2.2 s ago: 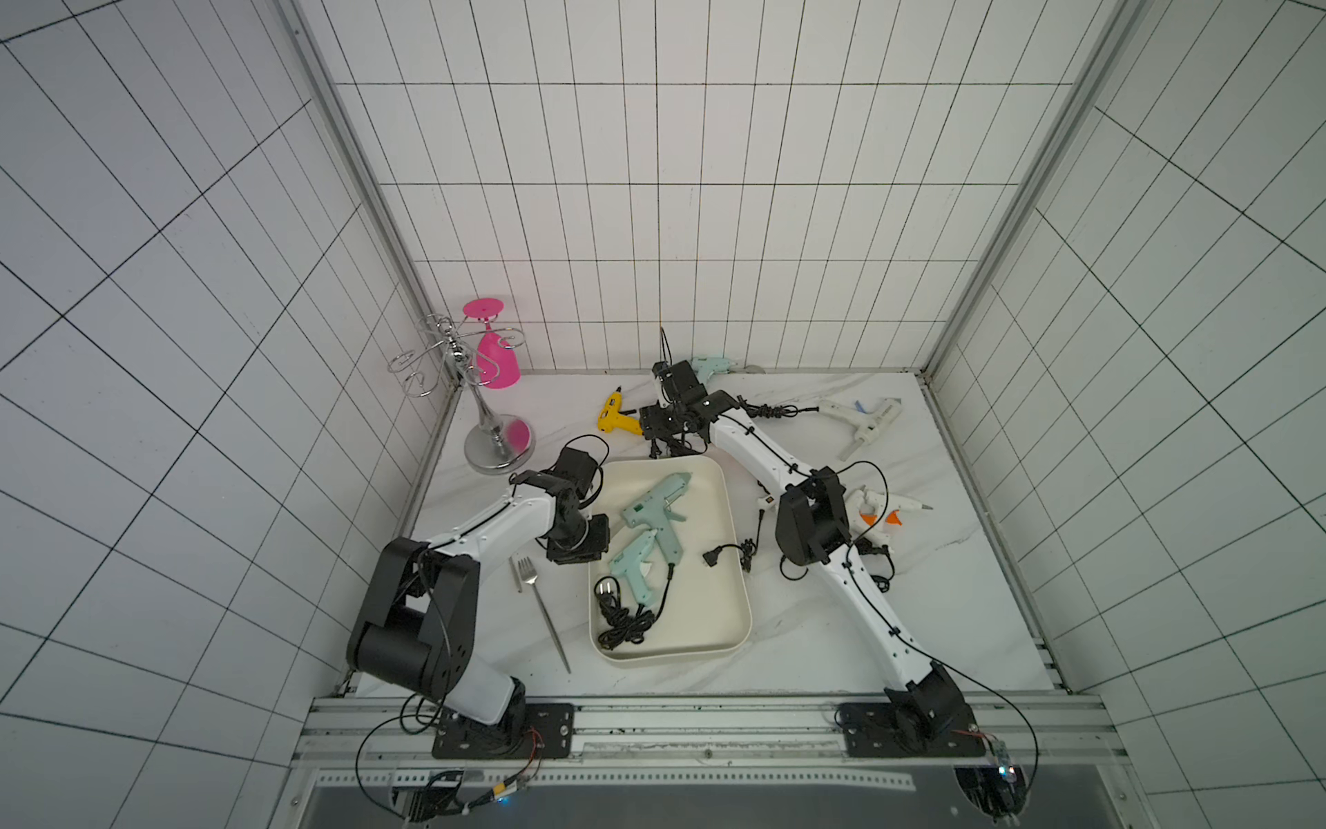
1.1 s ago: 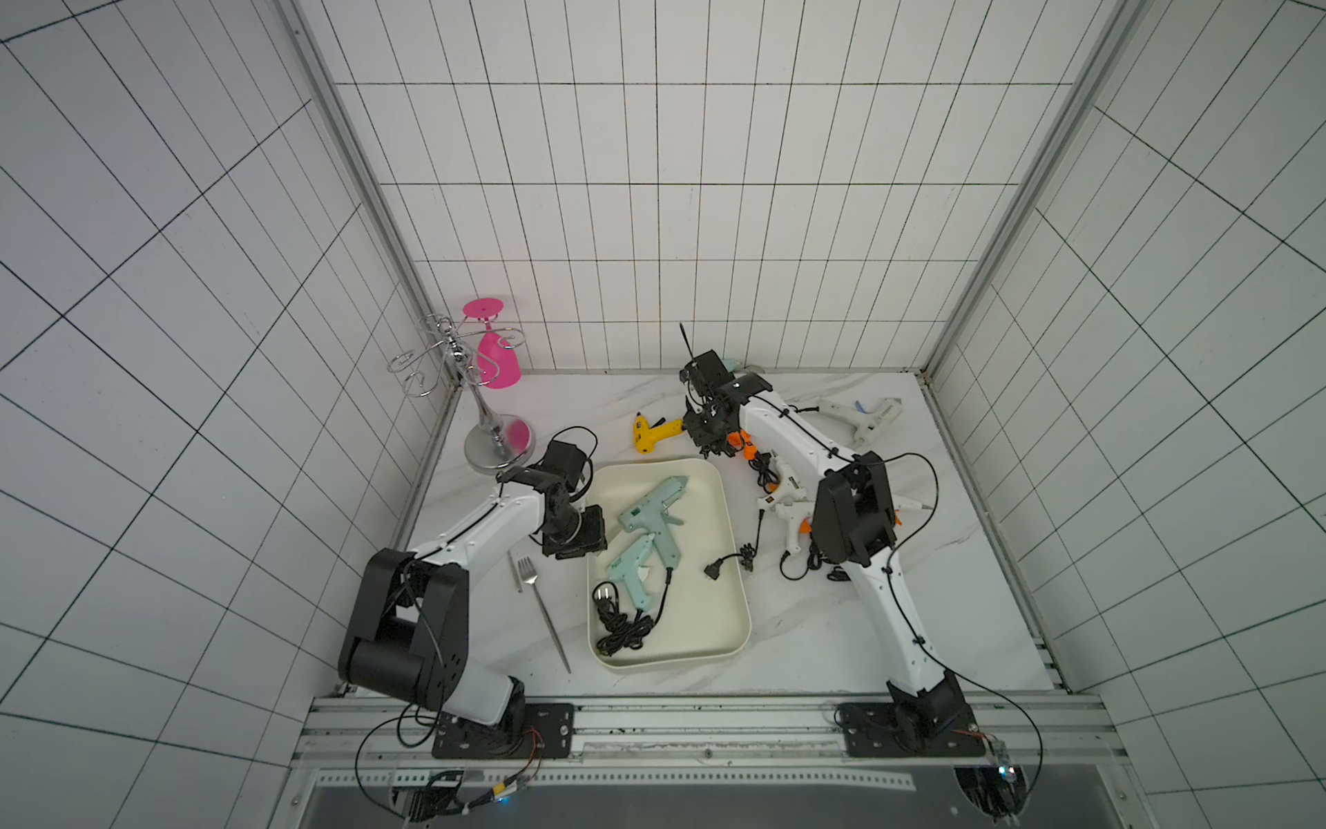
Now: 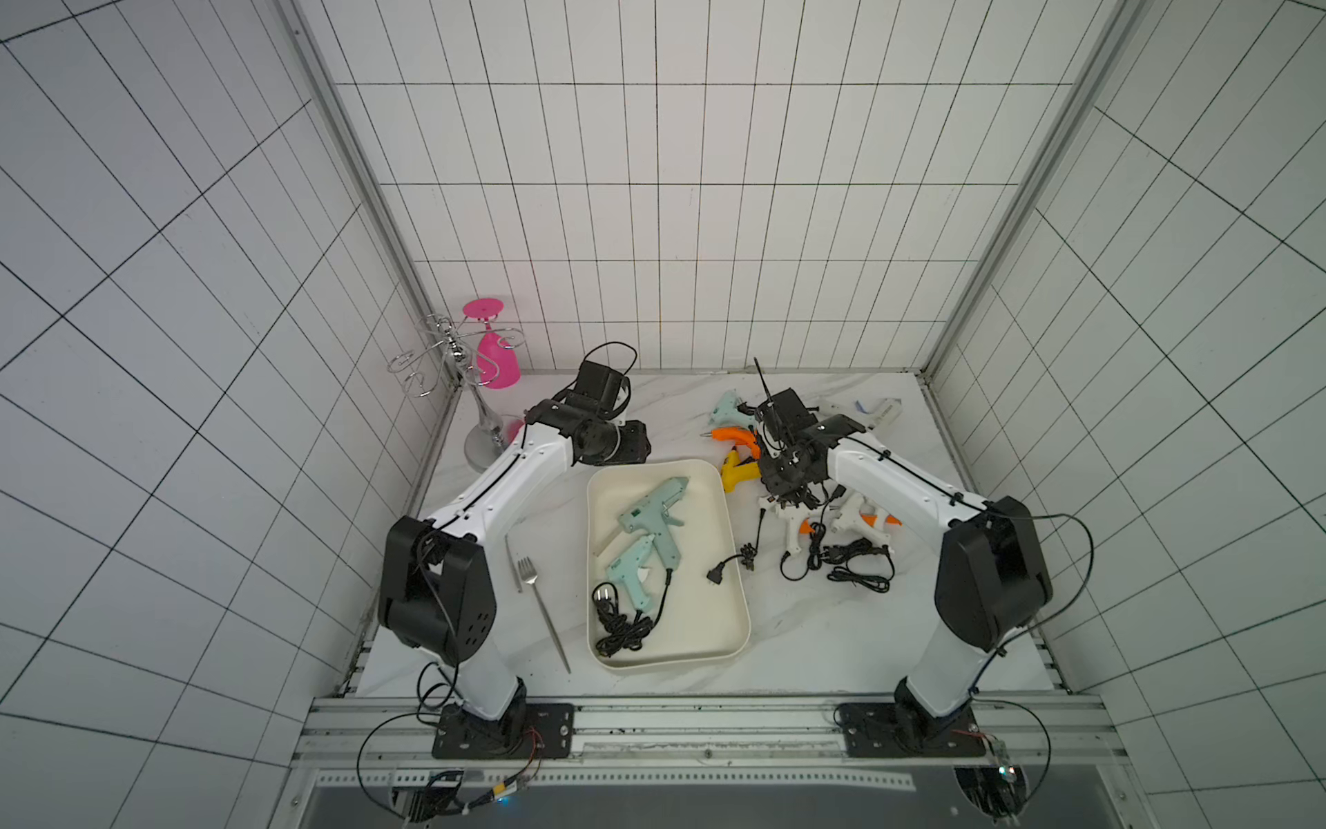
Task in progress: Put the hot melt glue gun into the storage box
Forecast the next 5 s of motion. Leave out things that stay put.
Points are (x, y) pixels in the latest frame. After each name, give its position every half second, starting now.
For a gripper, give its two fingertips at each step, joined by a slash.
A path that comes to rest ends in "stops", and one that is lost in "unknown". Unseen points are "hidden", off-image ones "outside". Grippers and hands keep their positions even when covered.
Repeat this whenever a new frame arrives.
cream storage box: (667, 562) (667, 562) (667, 562) (667, 562) (667, 562) (667, 562) (676, 536) (684, 512) stops
yellow glue gun: (738, 470) (738, 475) (740, 477) (740, 477) (740, 477) (740, 477) (724, 444) (709, 415) (704, 410) (704, 410) hidden
mint glue gun: (727, 412) (727, 412) (727, 412) (727, 409) (727, 407) (729, 397) (735, 362) (743, 336) (738, 344) (693, 368) (683, 388)
large mint glue gun: (657, 516) (657, 516) (657, 516) (657, 516) (657, 516) (657, 516) (659, 495) (661, 475) stops
small mint glue gun: (630, 570) (630, 570) (630, 570) (630, 570) (630, 570) (630, 570) (641, 550) (651, 530) stops
robot's left gripper: (625, 452)/(650, 450) (628, 459)/(653, 459) (621, 466)/(647, 466) (603, 478)/(629, 477) (597, 485)/(623, 483) (582, 503)/(606, 498) (597, 513)/(604, 510) (598, 486)/(618, 472) (626, 419)/(660, 406) (662, 390)/(687, 379) (674, 376)/(679, 372)
robot's right gripper: (778, 477)/(788, 473) (781, 483)/(802, 476) (753, 422)/(772, 414) (747, 424)/(766, 415) (742, 423)/(753, 417) (741, 417)/(752, 411) (748, 357)/(761, 350) (771, 354)/(787, 344) (747, 378)/(763, 367) (696, 398)/(712, 388) (690, 417)/(706, 406)

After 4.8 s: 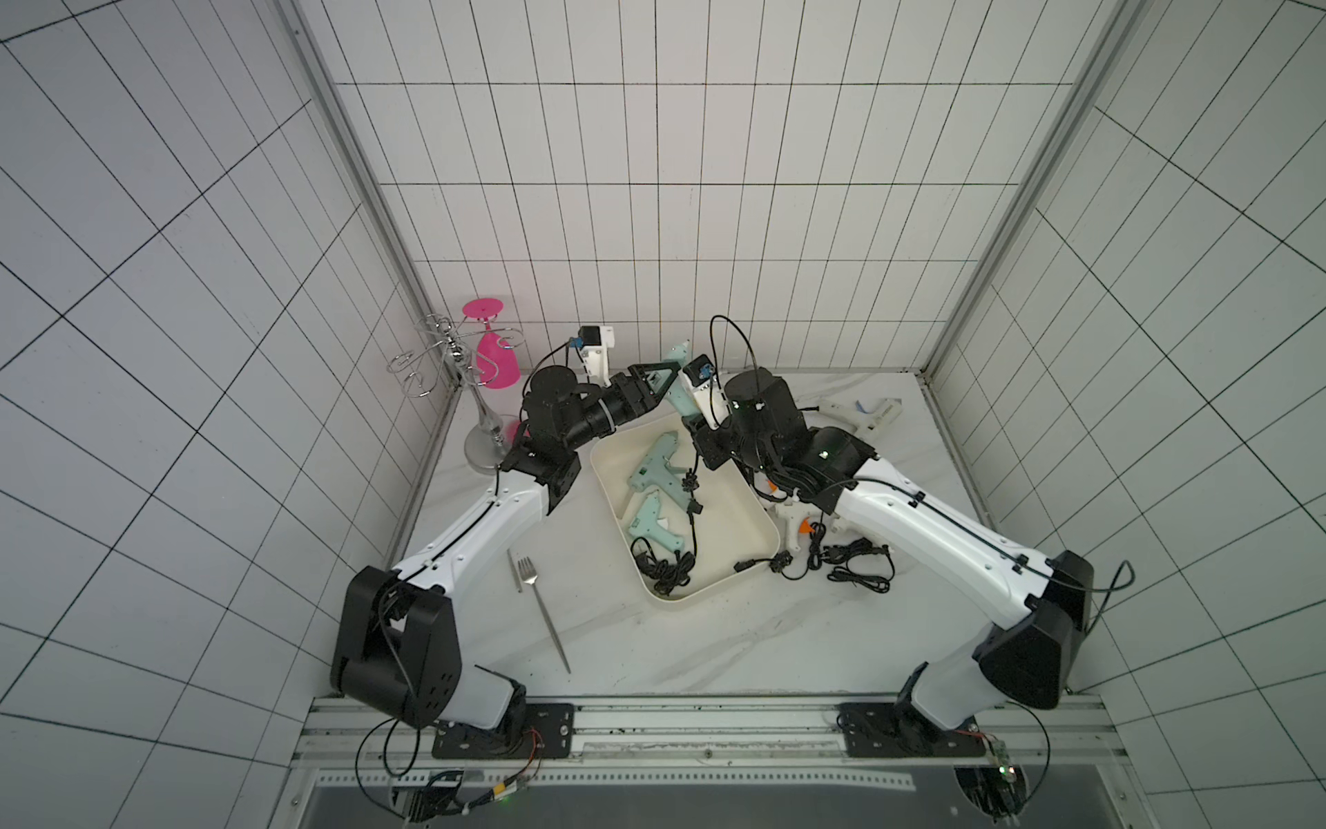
mint glue gun: (682, 385) (686, 392) (667, 469) (666, 489) stops
robot's left gripper: (664, 376)/(679, 367) (676, 386)/(680, 383) (666, 461)/(671, 456) (654, 481)/(666, 473) (625, 481)/(655, 474) (678, 486)/(697, 481) (670, 515)/(691, 508) (615, 477)/(647, 468) (582, 537)/(615, 520) (592, 543)/(619, 531) (604, 526)/(614, 524)
robot's right gripper: (688, 419)/(703, 408) (695, 417)/(728, 397) (782, 412)/(820, 402) (776, 435)/(812, 425) (789, 444)/(824, 436) (802, 447)/(836, 444) (822, 457)/(857, 457) (822, 478)/(851, 480) (778, 478)/(805, 478) (775, 464)/(802, 463) (780, 466)/(798, 465)

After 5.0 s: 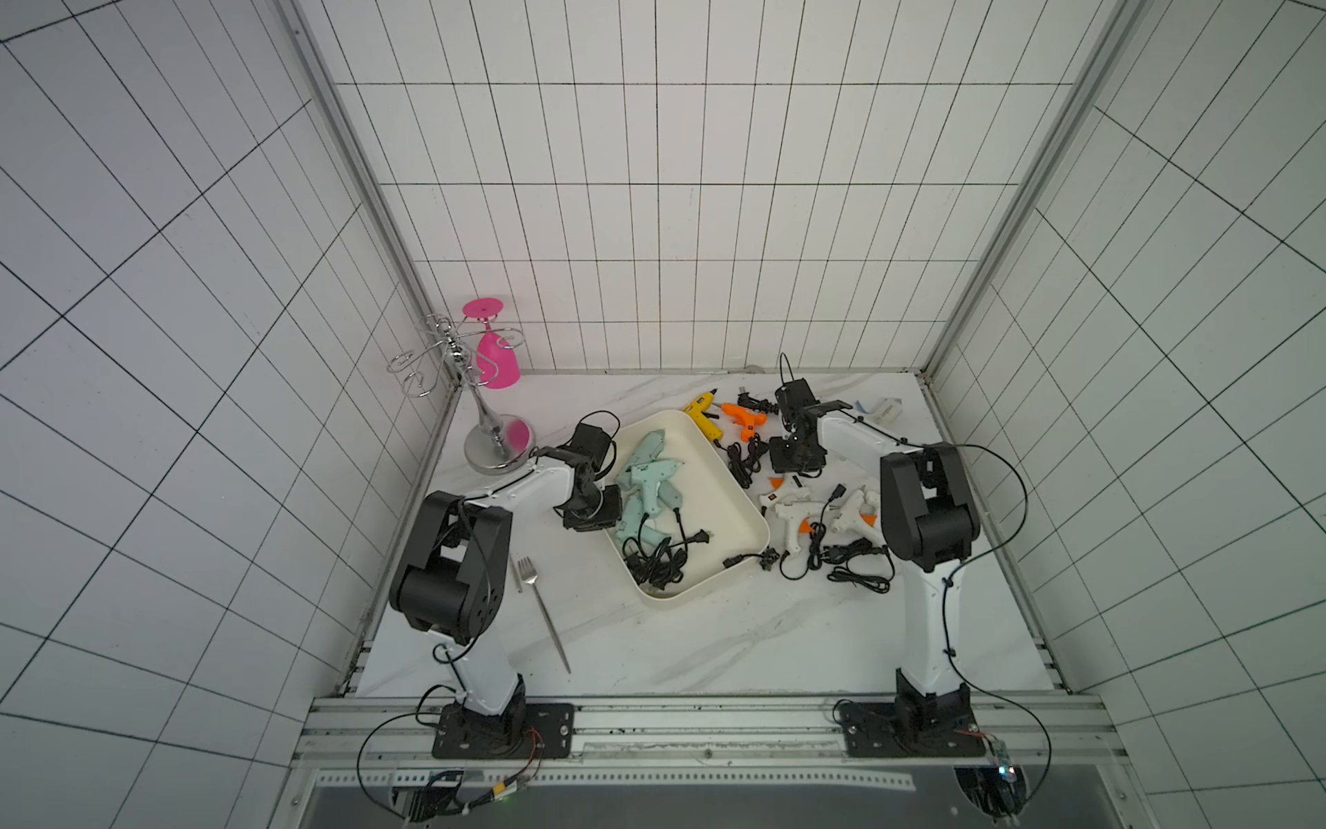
white glue gun with orange trigger: (787, 483) (790, 481) (804, 460) (798, 452) (793, 462) (792, 465) (771, 439) (738, 393) (703, 436) (694, 447) (692, 448)
robot's left gripper: (604, 526)/(614, 524) (602, 505)/(611, 506) (610, 445)/(647, 459) (725, 441)/(755, 478) (760, 460)/(782, 500) (777, 476)/(783, 488) (781, 472)/(787, 483) (730, 409)/(741, 416) (697, 432)/(707, 433) (702, 444)/(711, 443) (701, 454)/(710, 453)
robot's right gripper: (780, 466)/(798, 465) (786, 469)/(800, 468) (806, 438)/(821, 437) (795, 426)/(810, 423) (788, 439)/(803, 436) (782, 443)/(798, 440) (799, 418)/(832, 419) (862, 405)/(910, 415) (835, 440)/(877, 452) (832, 459)/(874, 470) (840, 485)/(881, 497)

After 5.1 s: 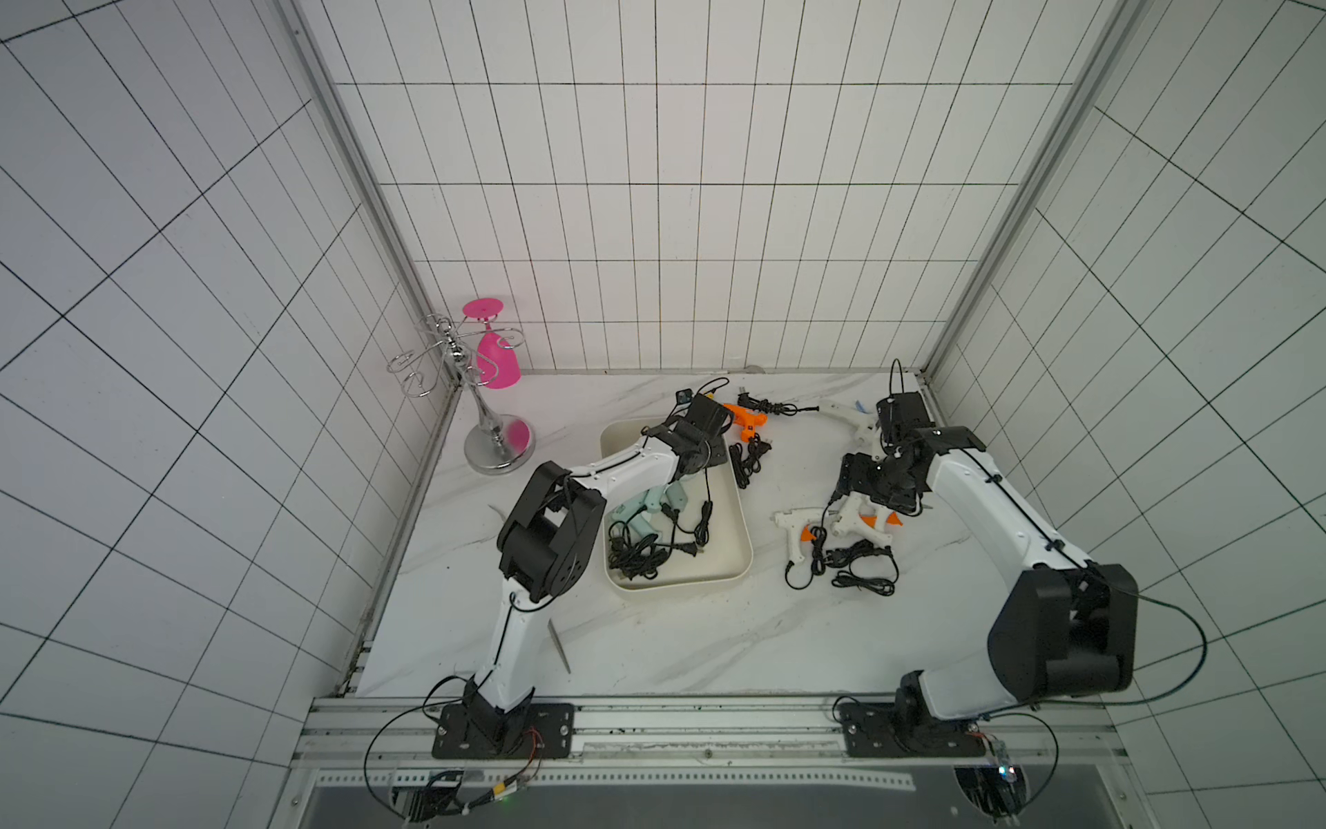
white glue gun with orange trigger: (800, 528) (800, 528) (800, 528) (800, 528) (800, 528) (800, 528) (800, 528) (800, 528) (789, 515) (772, 480) (751, 462)
robot's left gripper: (701, 453)/(710, 451) (682, 481)/(709, 474) (677, 484)/(709, 479) (674, 464)/(711, 464) (655, 445)/(692, 446) (669, 434)/(702, 437) (668, 429)/(700, 431) (658, 447)/(689, 447) (665, 405)/(700, 407) (679, 439)/(710, 454) (724, 463)/(749, 496)
robot's right gripper: (839, 488)/(881, 500) (839, 493)/(881, 507) (842, 494)/(884, 507) (804, 519)/(844, 522) (790, 546)/(825, 547) (784, 549)/(802, 550) (787, 549)/(798, 550) (786, 550)/(797, 550) (770, 541)/(781, 541) (762, 484)/(770, 487) (750, 483)/(752, 487)

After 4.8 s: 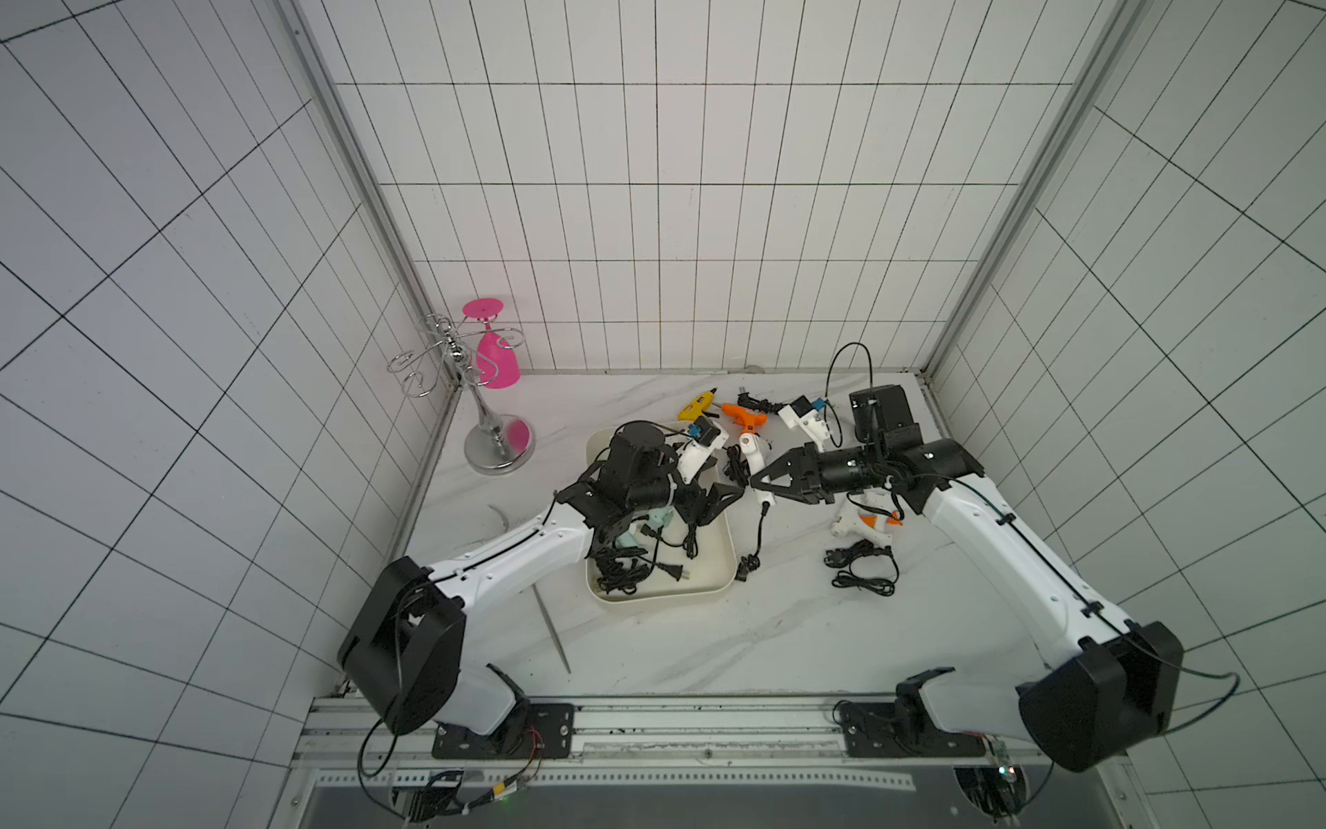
white glue gun with orange trigger: (754, 462) (745, 461) (742, 460) (717, 445) (662, 425) (674, 480) (675, 505) (679, 510) (681, 505) (680, 507) (676, 515)
robot's left gripper: (716, 462)/(741, 491) (731, 448)/(756, 482) (741, 444)/(751, 457) (706, 433)/(718, 446) (620, 404)/(632, 415) (631, 461)/(638, 474) (641, 471)/(646, 486) (649, 463)/(656, 489) (654, 442)/(674, 475) (670, 458)/(697, 479) (672, 468)/(699, 489)
robot's right gripper: (751, 482)/(756, 485) (745, 482)/(746, 487) (740, 486)/(740, 491) (825, 417)/(829, 432) (813, 439)/(820, 455) (817, 454)/(828, 468) (819, 458)/(830, 473) (817, 468)/(830, 484) (819, 485)/(836, 500) (850, 512)/(879, 529) (875, 507)/(908, 521)

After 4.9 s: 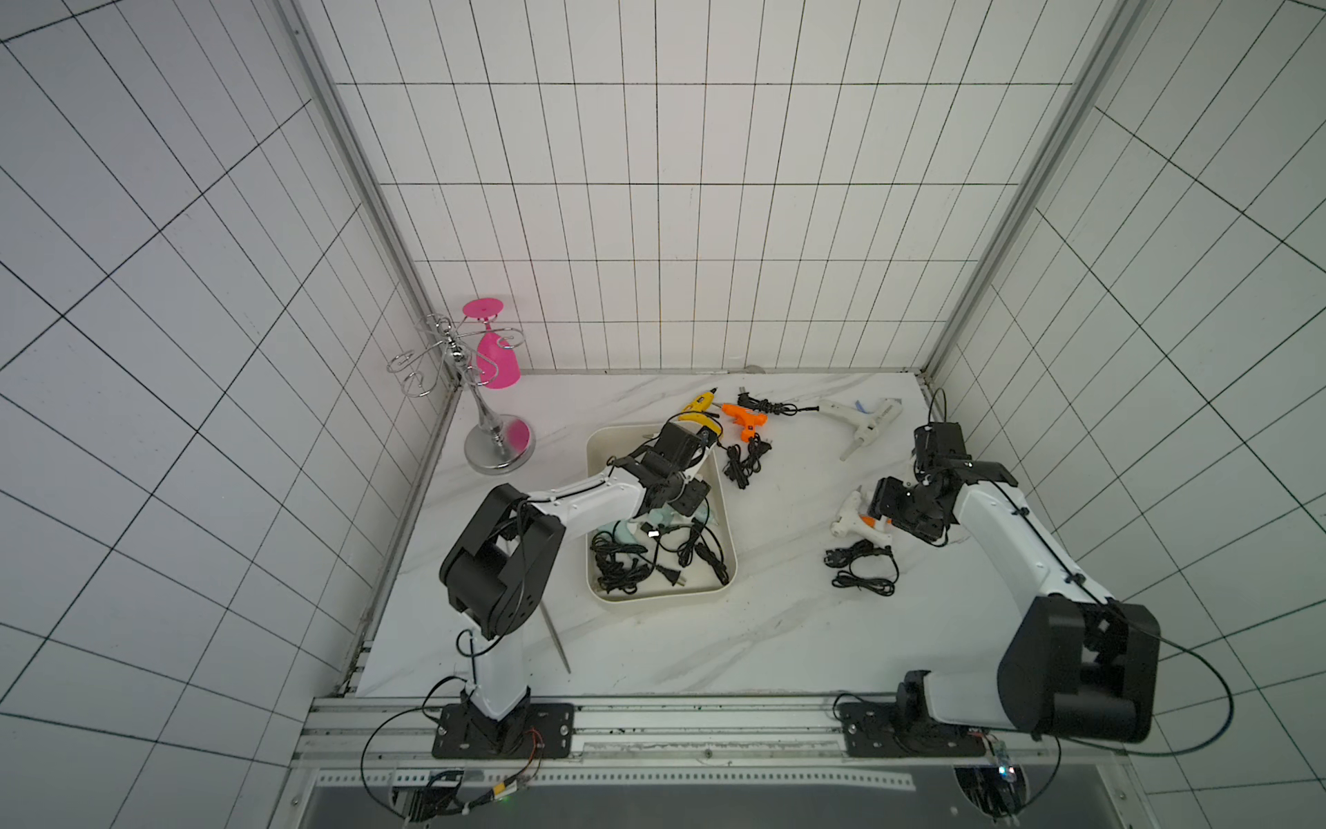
white glue gun with orange trigger: (895, 508) (895, 508) (895, 508) (895, 508) (894, 507) (893, 506) (894, 506) (897, 507) (888, 479) (861, 438) (821, 441)
white glue gun with orange trigger: (860, 516) (860, 516) (860, 516) (858, 516) (856, 516) (856, 516) (855, 517) (852, 520) (835, 511) (803, 503) (770, 517)
robot's left gripper: (674, 472)/(700, 493) (671, 428)/(703, 451) (667, 439)/(699, 462) (668, 441)/(699, 464) (667, 446)/(698, 469) (666, 445)/(697, 468) (666, 446)/(697, 468) (665, 448)/(695, 470) (670, 435)/(703, 460) (713, 412)/(741, 443) (747, 444)/(768, 476)
robot's right gripper: (870, 511)/(903, 526) (876, 506)/(906, 518) (875, 510)/(900, 521) (873, 508)/(893, 520) (879, 498)/(905, 513) (873, 503)/(898, 519) (863, 514)/(884, 529) (870, 520)/(880, 527) (882, 485)/(893, 491) (848, 455)/(856, 461) (815, 457)/(821, 463)

